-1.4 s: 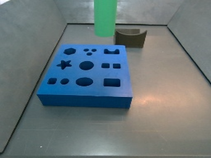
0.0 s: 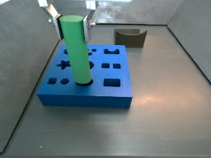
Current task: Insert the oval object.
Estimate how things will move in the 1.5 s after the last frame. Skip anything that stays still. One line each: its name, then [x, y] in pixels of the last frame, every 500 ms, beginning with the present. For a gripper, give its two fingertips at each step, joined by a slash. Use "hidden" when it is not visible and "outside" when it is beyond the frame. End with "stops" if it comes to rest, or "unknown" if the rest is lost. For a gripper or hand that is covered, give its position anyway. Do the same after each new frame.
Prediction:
green oval peg: [77, 49] [80, 53] [82, 59] [82, 65]
robot gripper: [61, 40]/[87, 42] [65, 44]/[90, 47] [68, 51]/[92, 54] [69, 57]/[93, 61]

